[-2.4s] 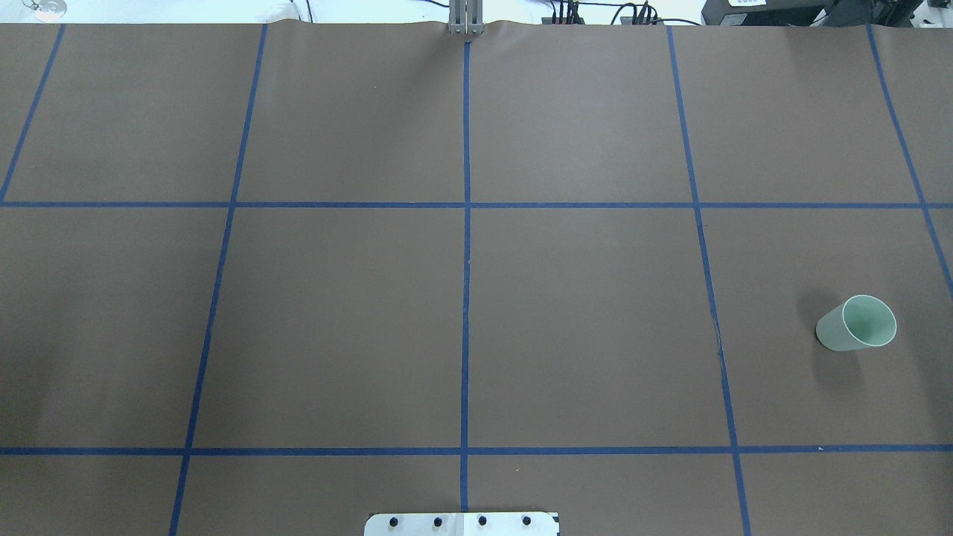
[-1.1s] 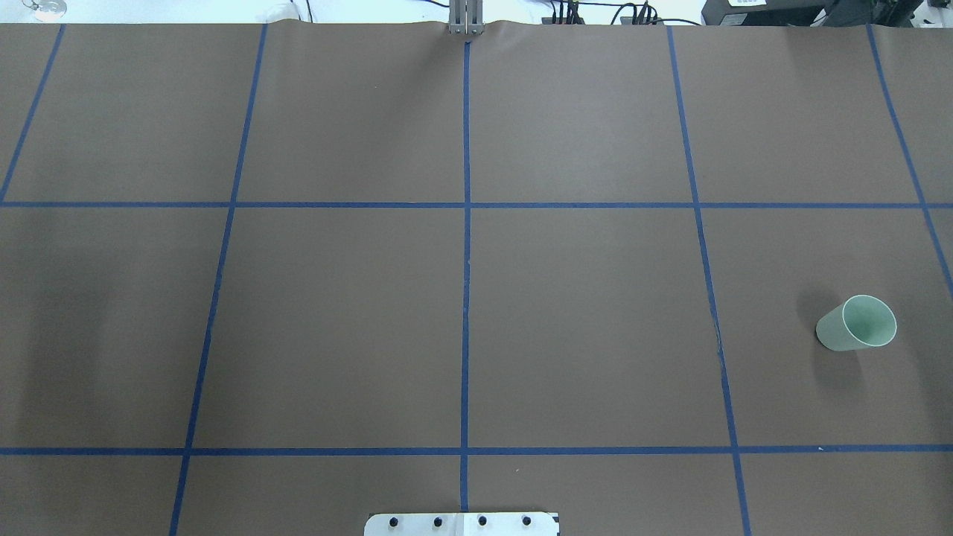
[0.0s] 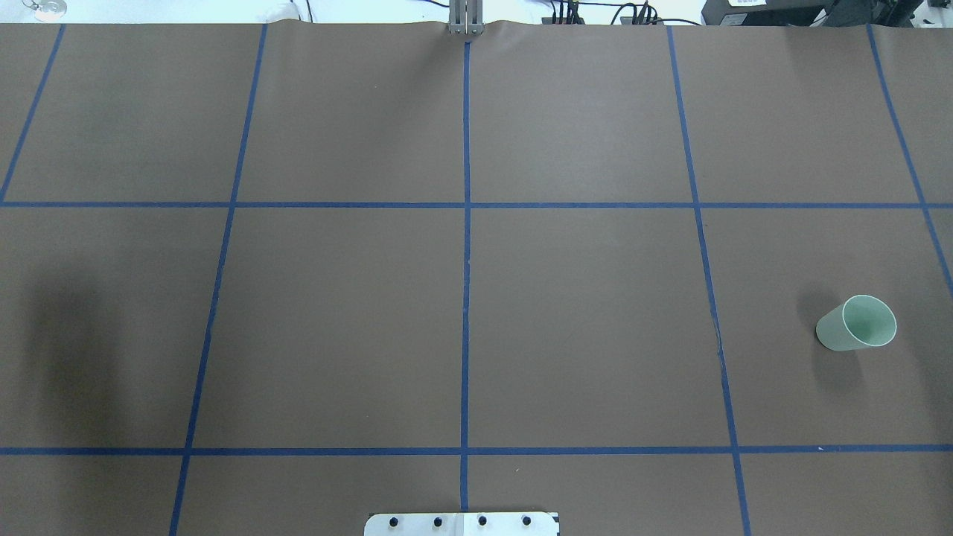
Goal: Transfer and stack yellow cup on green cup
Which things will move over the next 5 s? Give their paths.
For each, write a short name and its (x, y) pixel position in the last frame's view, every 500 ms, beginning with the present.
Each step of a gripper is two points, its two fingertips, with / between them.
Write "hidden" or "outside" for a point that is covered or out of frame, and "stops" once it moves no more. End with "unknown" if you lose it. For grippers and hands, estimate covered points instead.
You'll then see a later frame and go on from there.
yellow cup: hidden hidden (21, 109) (140, 131) (279, 202) (341, 226) (388, 249) (420, 274) (440, 271) (449, 258) (455, 245)
robot's left gripper: outside outside outside/(7, 122) (141, 119)/(160, 157) (282, 187)/(287, 231) (341, 208)/(346, 252) (380, 229)/(385, 270) (416, 263)/(422, 300) (429, 261)/(436, 296) (449, 228)/(457, 276) (450, 220)/(457, 271)
robot's right gripper: outside outside outside outside outside outside (923, 117)/outside (721, 80)/(776, 84) (582, 112)/(645, 121) (523, 144)/(594, 158) (493, 170)/(567, 183)

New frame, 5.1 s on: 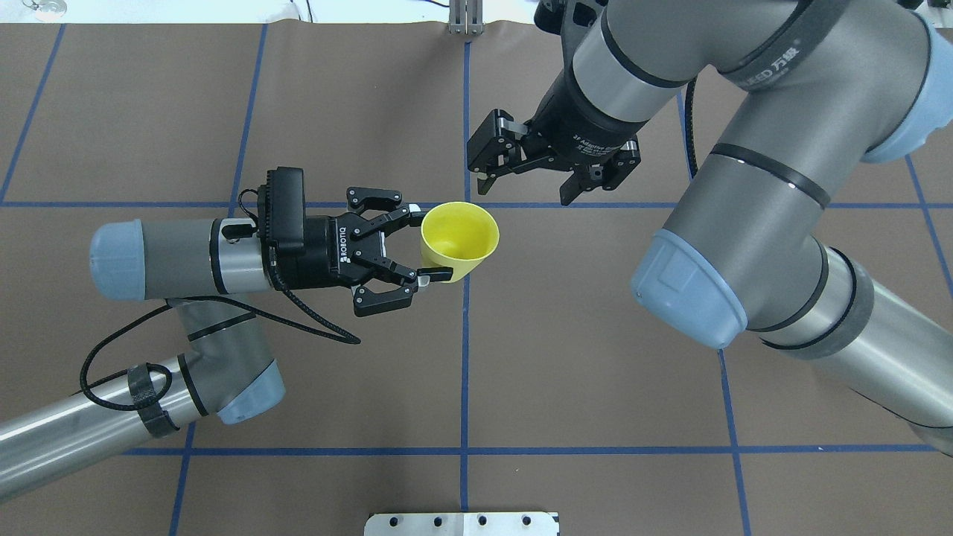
yellow cup: (457, 241) (457, 241) (457, 241) (457, 241) (457, 241) (464, 240) (475, 230) (530, 178) (596, 129) (656, 103) (691, 109)
robot's left gripper: (450, 220)/(457, 271) (449, 221)/(457, 271) (450, 221)/(457, 271) (449, 220)/(457, 271) (449, 221)/(456, 271) (449, 222)/(456, 270) (449, 220)/(457, 272) (437, 209)/(448, 278) (401, 191)/(419, 249) (291, 125)/(322, 169) (118, 94)/(162, 130)
robot's right gripper: (484, 183)/(558, 194) (466, 214)/(541, 220) (465, 230)/(532, 231) (463, 241)/(522, 239) (463, 246)/(514, 242) (486, 232)/(493, 232) (489, 225)/(493, 225) (534, 185)/(537, 185) (627, 123)/(630, 123) (684, 103)/(687, 104) (709, 111)/(712, 111)

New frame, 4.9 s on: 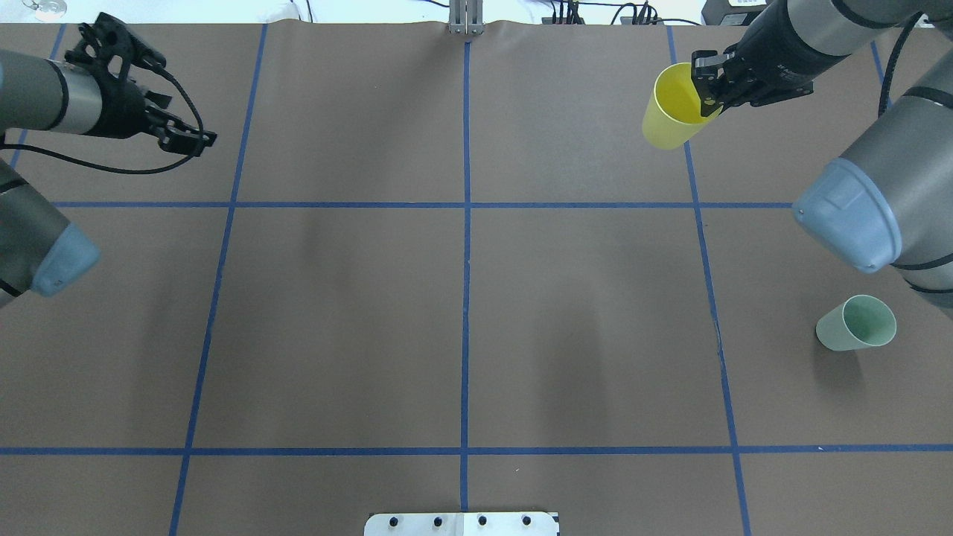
yellow cup: (679, 106) (723, 118) (771, 133) (874, 196) (898, 243) (902, 273) (893, 289) (889, 302) (881, 314) (867, 320) (867, 320)
robot's left gripper: (169, 102)/(211, 138) outside/(22, 105) outside outside outside outside stops
robot's right gripper: (704, 110)/(706, 111) (724, 114)/(727, 114) (792, 136)/(795, 136) (888, 196)/(891, 196) (923, 261)/(925, 260) (913, 271)/(915, 271) (892, 290)/(894, 289) (896, 304)/(898, 304) (900, 311)/(902, 311) (884, 315)/(902, 312) (884, 303)/(932, 296)

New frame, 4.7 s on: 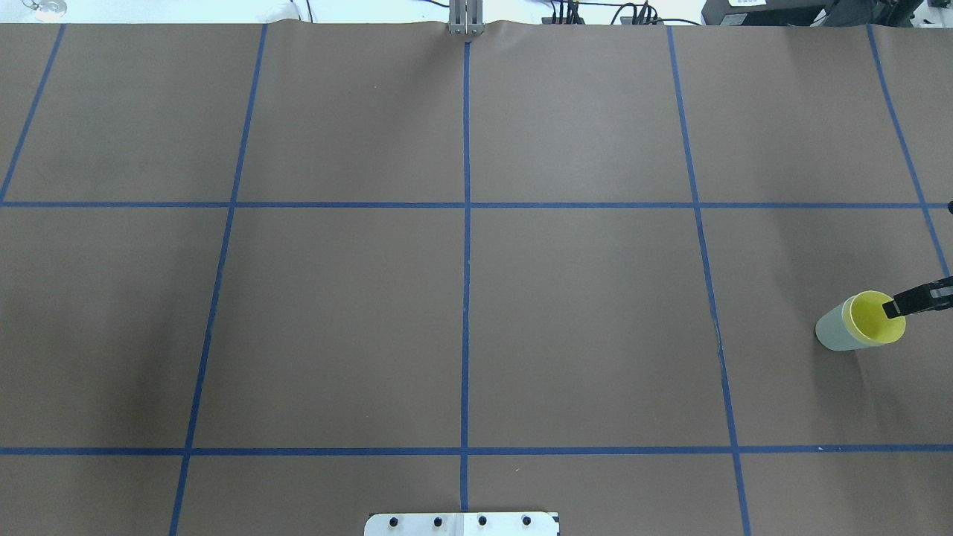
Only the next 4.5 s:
robot's right gripper: (878, 314)/(909, 308) (913, 285)/outside outside outside outside outside outside stops

